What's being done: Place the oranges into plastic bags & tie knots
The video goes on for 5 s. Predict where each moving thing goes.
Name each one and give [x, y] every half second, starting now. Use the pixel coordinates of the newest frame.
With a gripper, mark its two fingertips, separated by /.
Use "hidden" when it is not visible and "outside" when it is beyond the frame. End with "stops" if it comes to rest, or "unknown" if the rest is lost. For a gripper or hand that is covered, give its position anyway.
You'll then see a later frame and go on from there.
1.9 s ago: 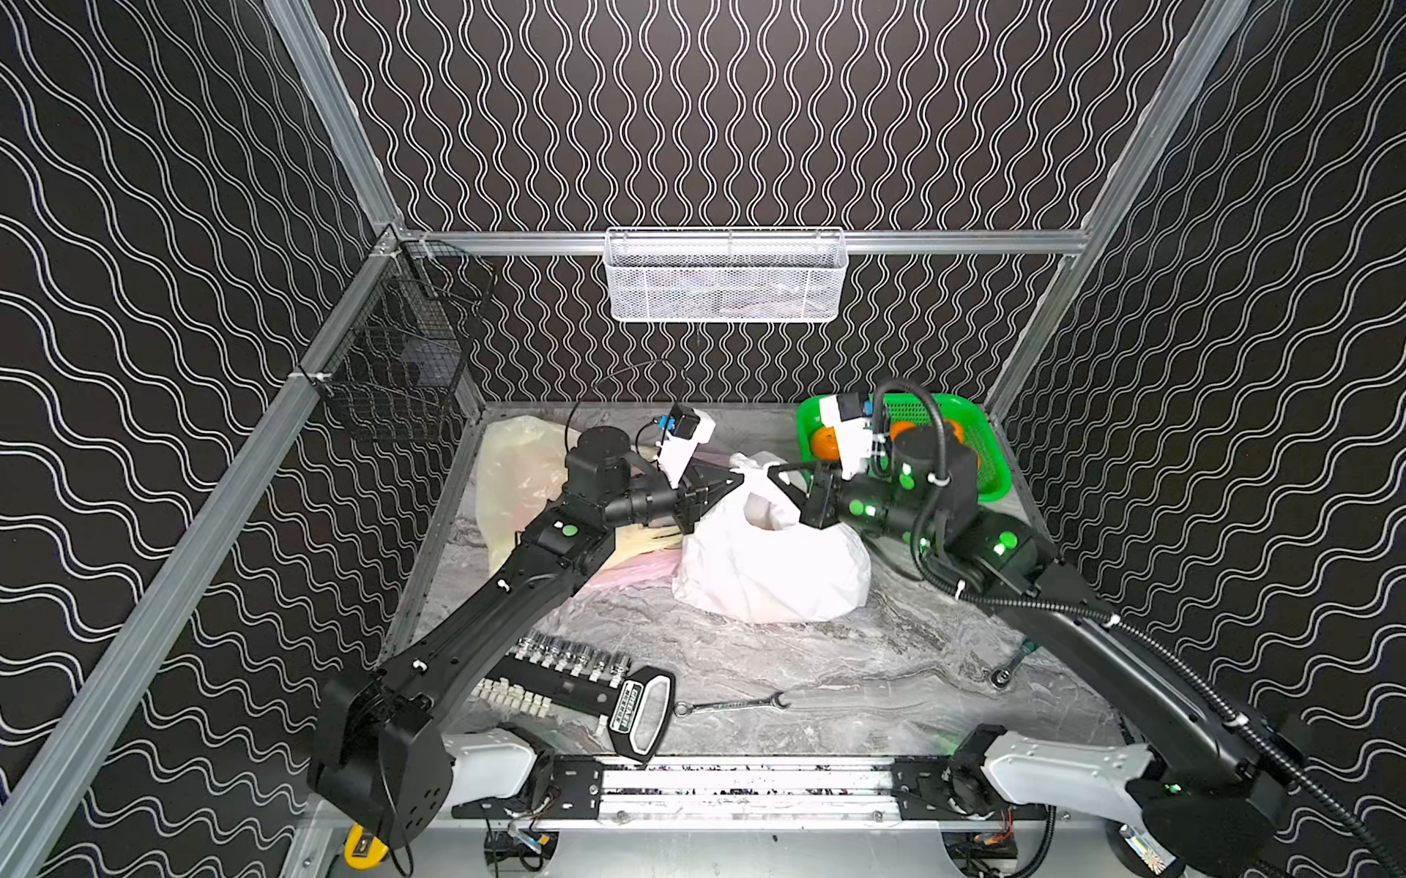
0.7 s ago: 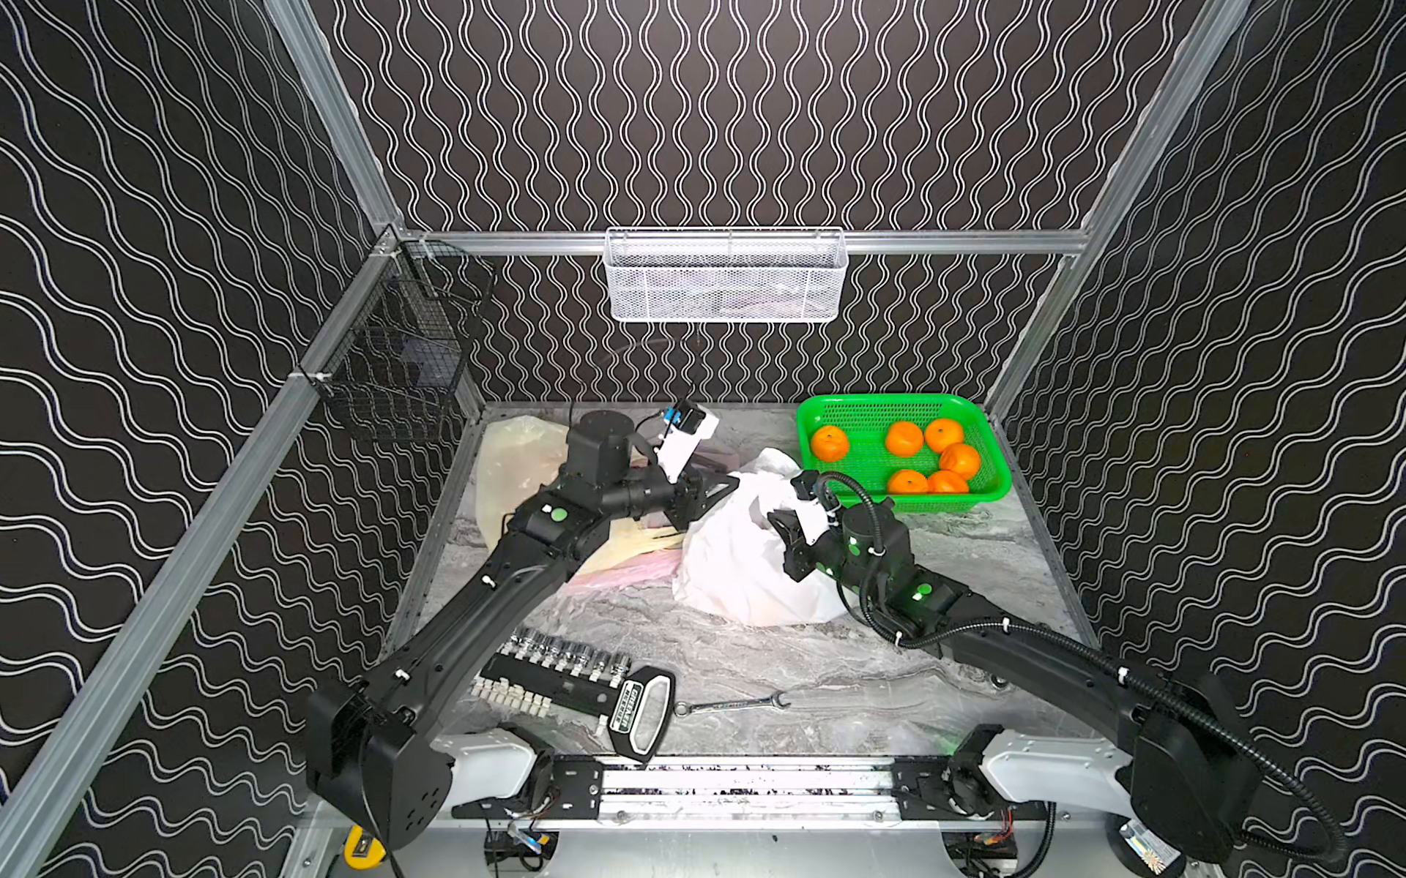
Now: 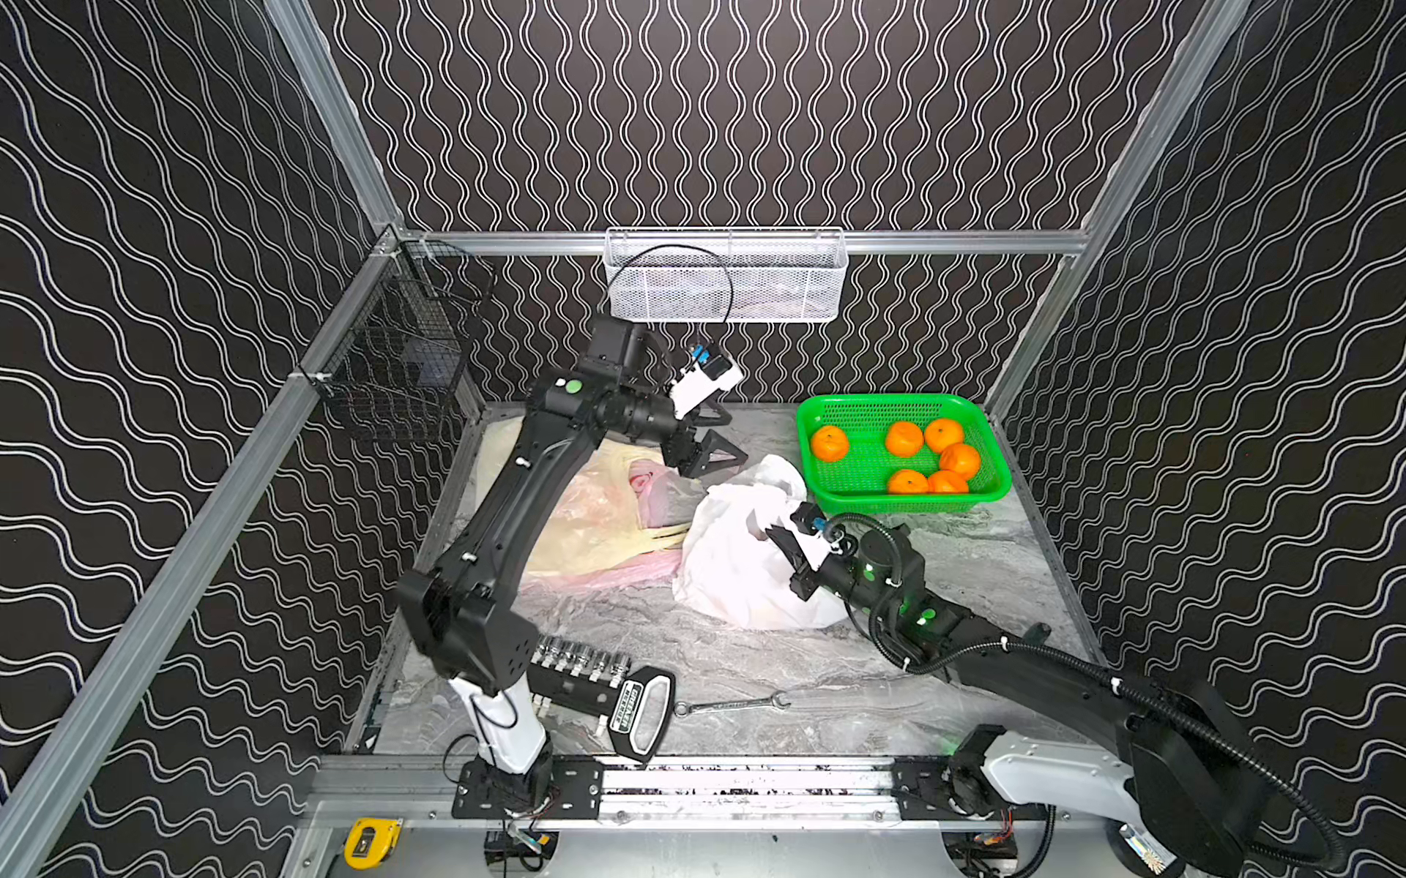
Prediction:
robot's left gripper: [732, 421]/[746, 459] [777, 466]/[783, 505] [765, 482]/[773, 521] [760, 488]/[767, 518] [756, 500]/[759, 514] [759, 510]/[759, 512] stops
robot's right gripper: [767, 527]/[767, 527] [762, 540]/[762, 540] [757, 537]/[757, 537] [762, 538]/[762, 538] [757, 532]/[757, 532] [784, 541]/[812, 506] [812, 475]/[834, 457] [796, 488]/[799, 483] [775, 488]/[778, 484] [771, 517]/[774, 510] [769, 528]/[771, 514]

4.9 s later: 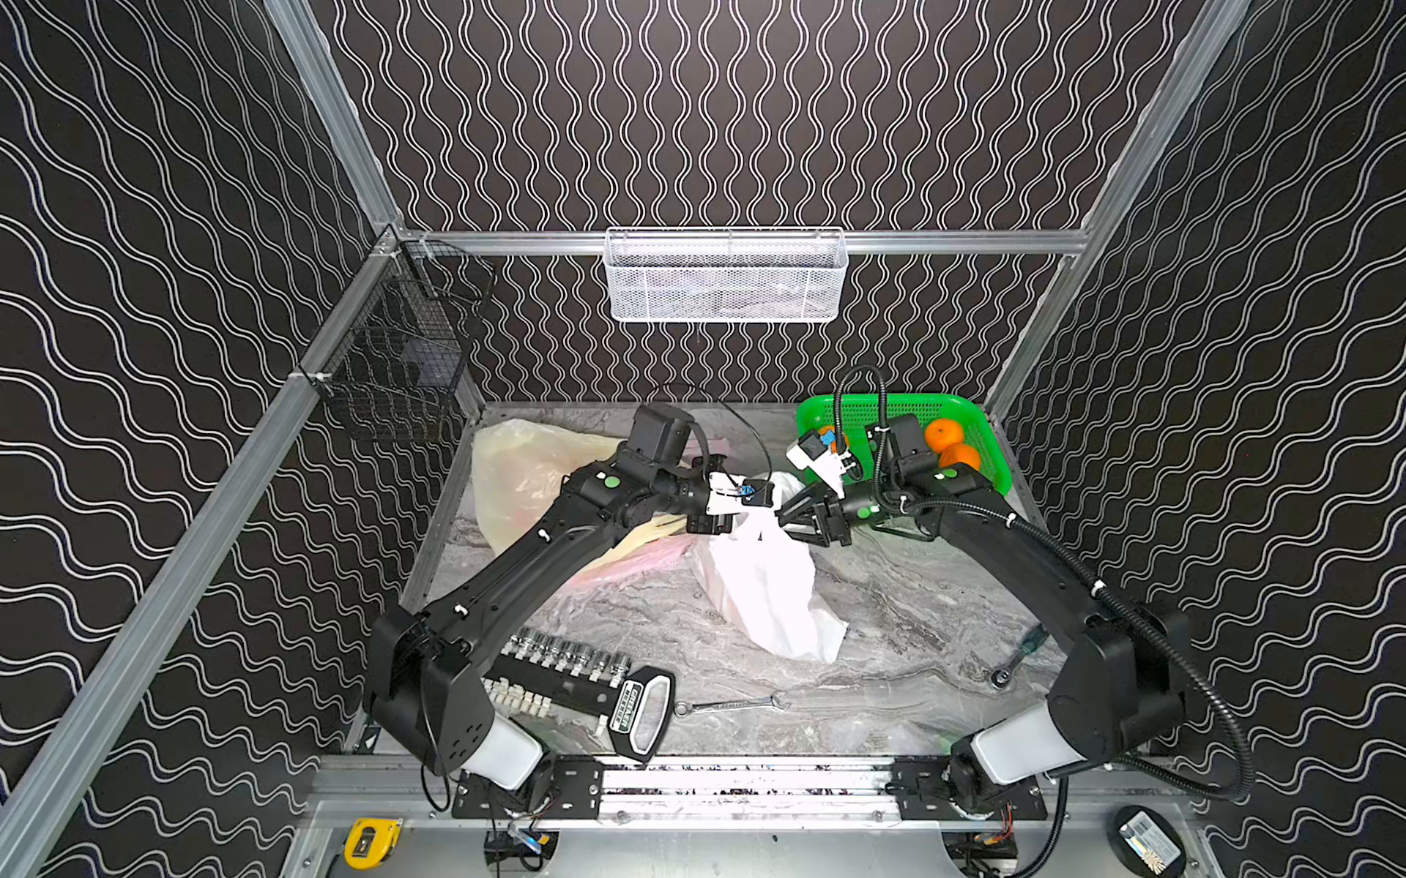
white plastic bag: [767, 575] [769, 573] [759, 578] [752, 584] [748, 589] [747, 590] [744, 590] [741, 592] [739, 595] [743, 593] [753, 583]
robot's left gripper: [762, 500]/[762, 502] [758, 501]/[758, 502] [756, 498]/[756, 500] [751, 501]/[751, 502] [744, 503]/[745, 504] [739, 505]/[739, 507] [734, 506]/[734, 508] [728, 512]/[729, 513] [726, 514]/[727, 515] stops
robot's right gripper: [770, 530]/[772, 515] [761, 515]/[765, 506] [759, 534]/[761, 515] [743, 529]/[748, 510] [734, 540]/[739, 516] [730, 545]/[736, 521] [720, 532]/[727, 514] [709, 538]/[712, 522] [705, 529]/[707, 520] [725, 505]/[725, 504] [755, 505]/[755, 505]

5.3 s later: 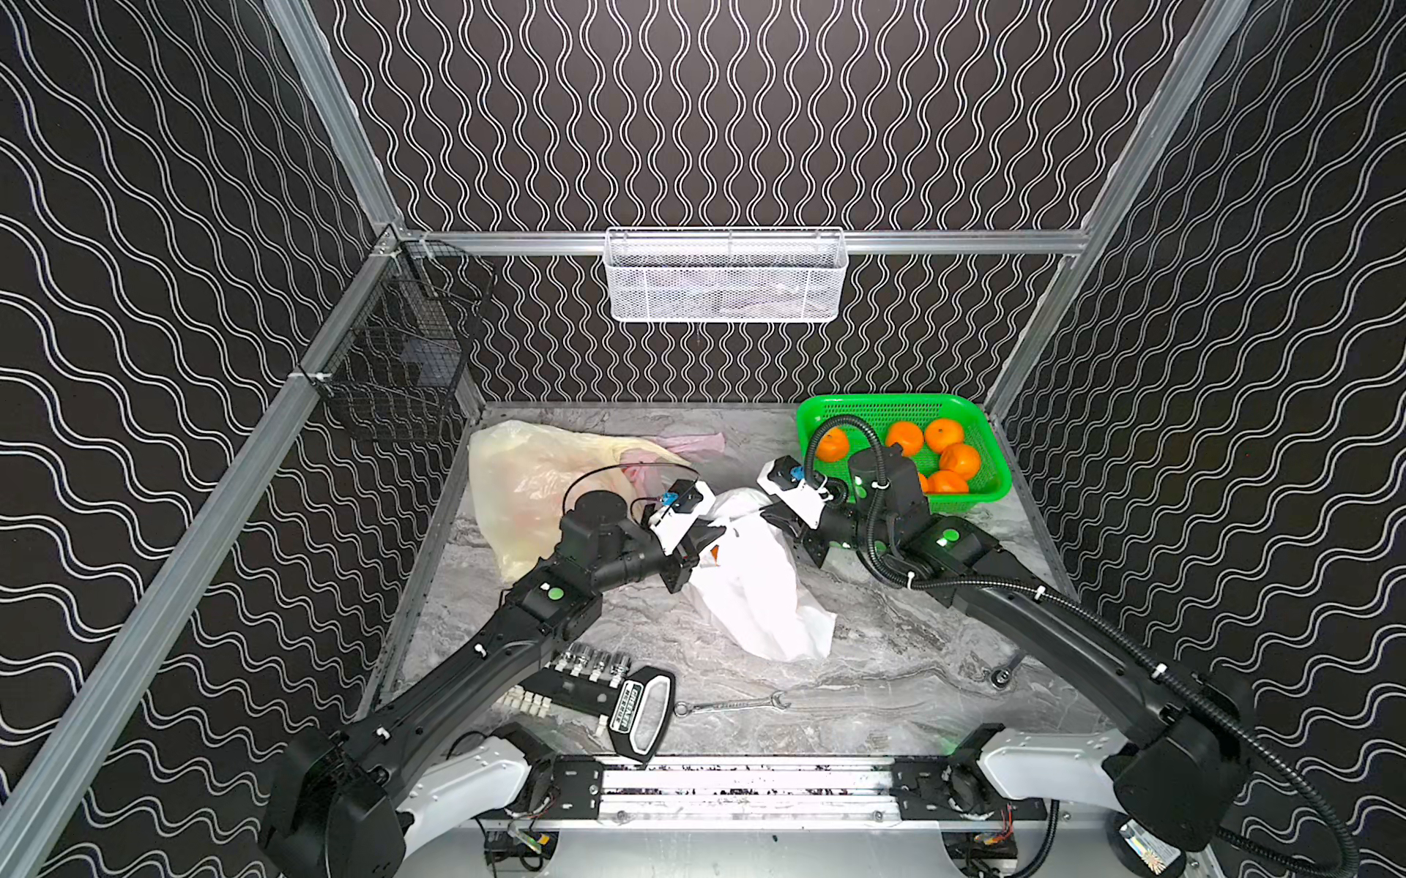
robot's left gripper: [721, 527]/[722, 529] [723, 522]/[723, 523] [733, 526]/[733, 527] [738, 519]/[738, 521] [738, 513]/[738, 515] [735, 516]/[735, 517] [735, 517]/[735, 519] [730, 511]/[731, 513] [722, 508]/[723, 510] [722, 526]/[727, 539] [683, 534]/[695, 552]
robot's right gripper: [762, 508]/[762, 508] [784, 498]/[791, 486] [753, 499]/[754, 496] [742, 513]/[742, 510] [742, 538]/[742, 534] [728, 549]/[729, 537] [717, 547]/[723, 524] [716, 532]/[717, 528] [734, 512]/[735, 511] [749, 513]/[749, 513] [748, 522]/[748, 522]

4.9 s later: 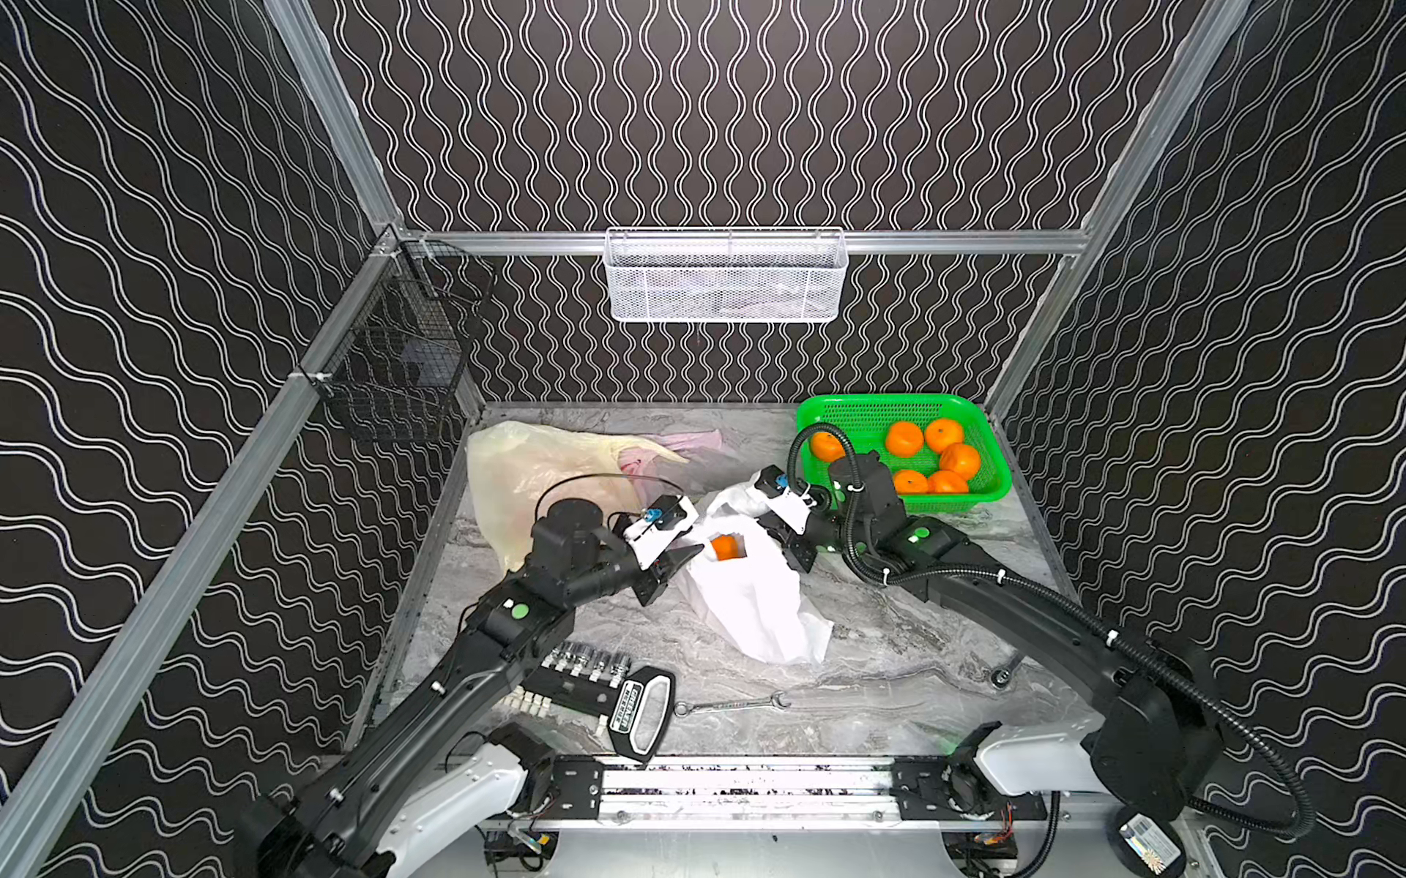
robot's left gripper: [691, 529]/[702, 547] [669, 536]/[689, 555] [680, 524]/[699, 549] [693, 538]/[698, 547] [686, 538]/[687, 539] [673, 533]/[674, 534] [657, 531]/[658, 531] [658, 543]/[659, 543] [622, 516]/[667, 512] [610, 532]/[653, 525] [619, 538]/[655, 529]
robot's right gripper: [749, 521]/[749, 521] [747, 524]/[747, 524] [744, 527]/[744, 527] [743, 529]/[743, 529] [755, 511]/[755, 511] [799, 492]/[799, 492] [855, 502]/[855, 502] [872, 516]/[872, 516] [886, 521]/[936, 524] [765, 509]/[801, 476] [742, 526]/[768, 487]

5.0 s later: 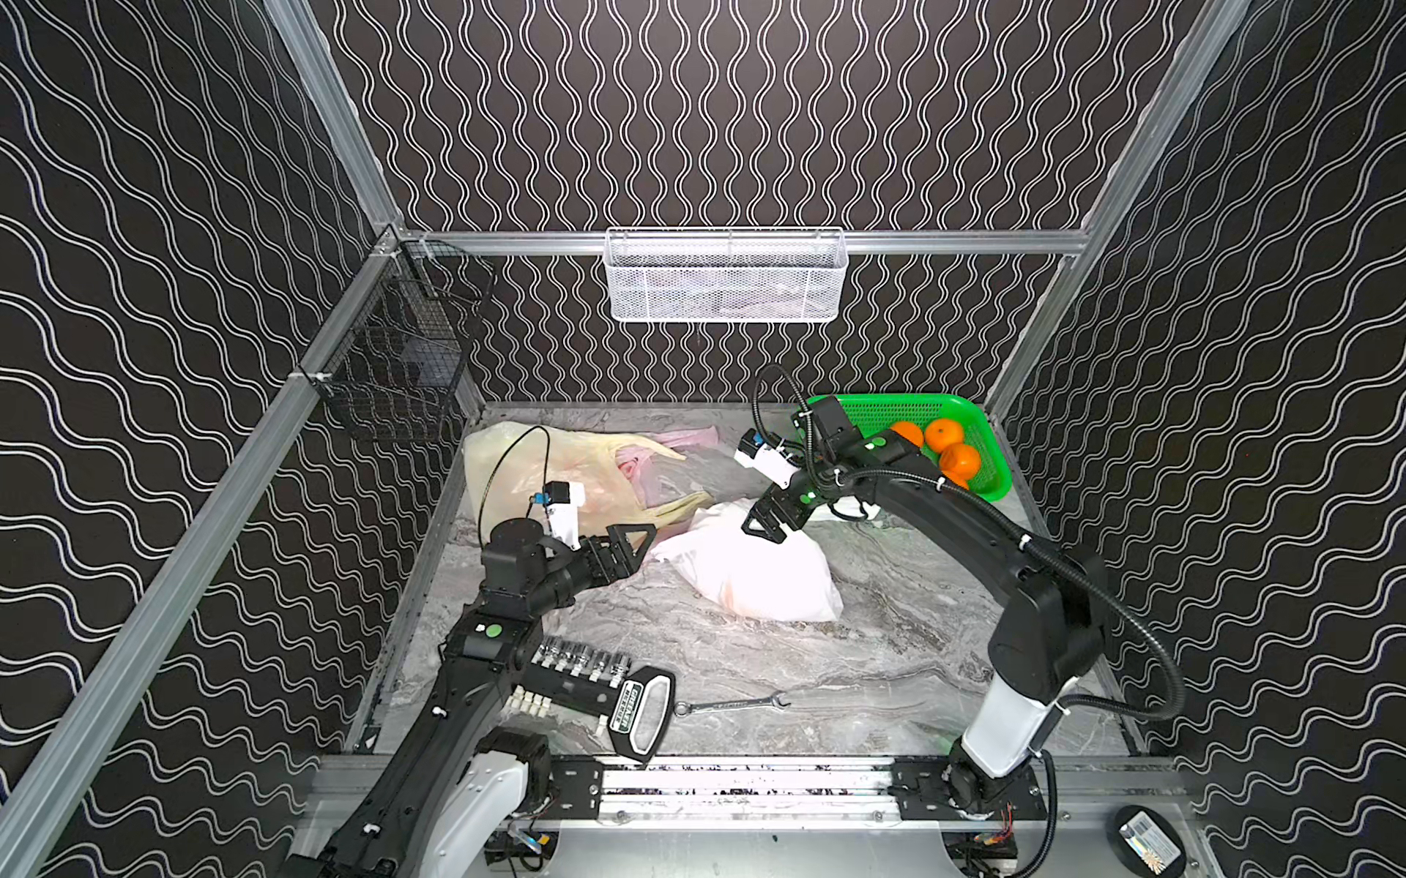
white plastic bag: [758, 560] [760, 562] [782, 525] [758, 448] [756, 443] stops
pale yellow plastic bag: [558, 494] [558, 494] [558, 494] [558, 494] [558, 494] [558, 494] [566, 493] [573, 492] [571, 507] [523, 527] [623, 450]
pink printed plastic bag: [602, 516] [602, 516] [602, 516] [602, 516] [602, 516] [602, 516] [602, 516] [602, 516] [602, 522] [602, 540] [597, 546]
robot's left gripper: [619, 538]/[655, 529] [627, 544]/[660, 538] [620, 517]/[666, 512] [618, 477]/[666, 468] [610, 489]/[659, 480] [579, 519]/[621, 515] [580, 482]/[624, 480] [589, 478]/[636, 484] [597, 502]/[607, 504] [554, 500]/[556, 500] [636, 430]/[637, 430]
robot's right gripper: [742, 526]/[768, 487] [748, 533]/[760, 515] [778, 491]/[780, 490] [767, 412]/[768, 412] [750, 398]/[778, 402] [769, 430]/[813, 430] [783, 483]/[826, 484] [789, 497]/[832, 493] [796, 495]/[841, 492] [820, 477]/[868, 484] [834, 444]/[857, 448]

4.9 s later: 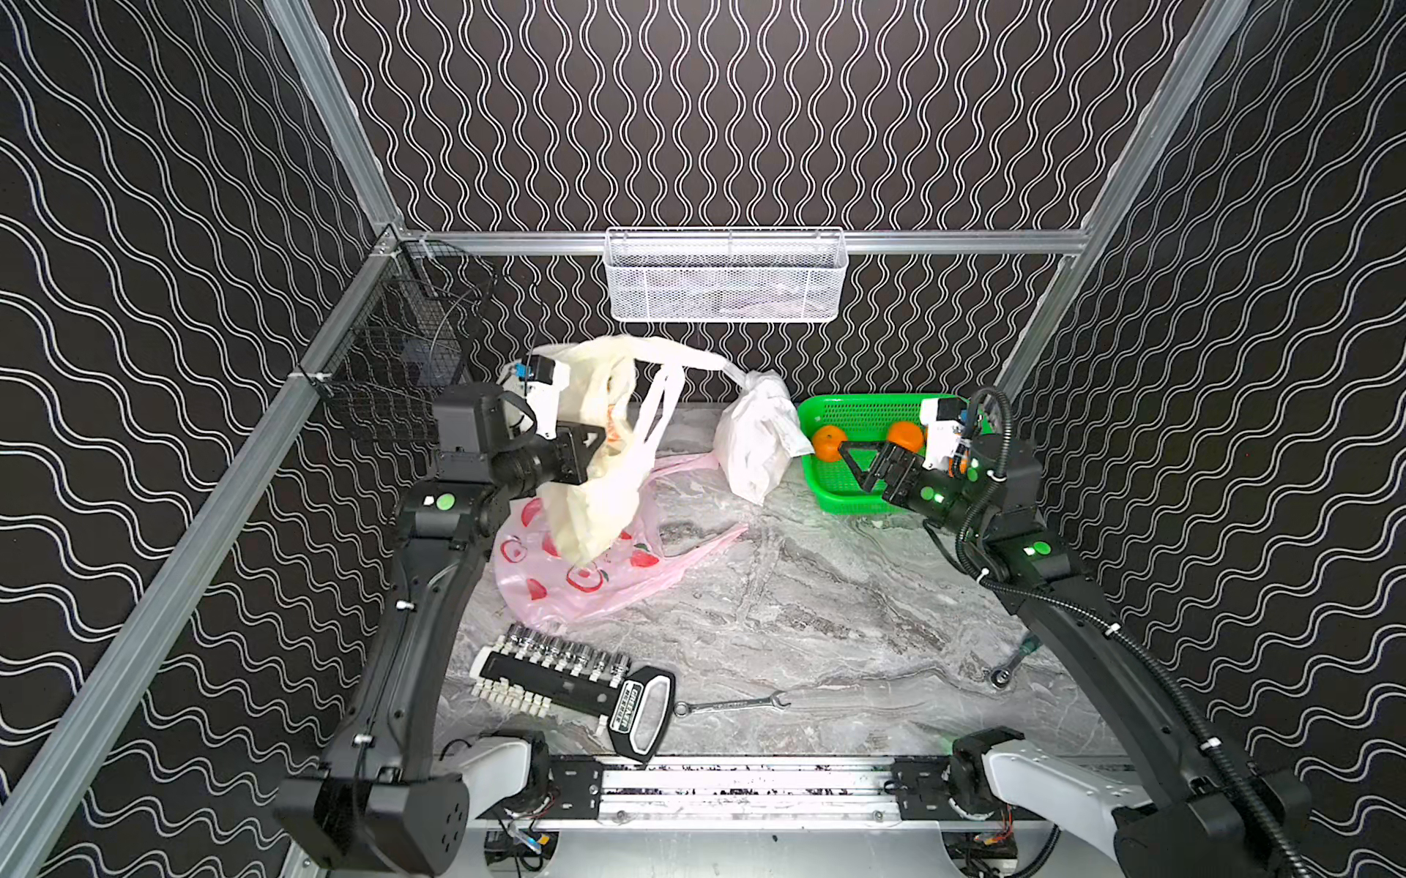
pale yellow plastic bag: [598, 443] [727, 479] [738, 486] [734, 505] [754, 539] [764, 555] [766, 560] [762, 560] [748, 560] [735, 559] [727, 558]
robot's left gripper: [605, 432]/[606, 433] [727, 476]/[728, 476] [744, 485]/[745, 485] [725, 487]/[730, 489] [690, 515]/[699, 516] [693, 510]/[738, 518] [719, 520]/[769, 525] [734, 517]/[747, 516] [678, 519]/[679, 518] [689, 514]/[690, 514] [698, 508]/[699, 508]
robot's right gripper: [842, 447]/[875, 456] [773, 475]/[778, 470] [755, 465]/[760, 469] [768, 471]/[768, 471] [780, 499]/[780, 499] [777, 510]/[778, 510] [771, 512]/[771, 512] [775, 515]/[775, 515] [810, 504]/[810, 504] [840, 460]/[890, 467] [862, 431]/[904, 454]

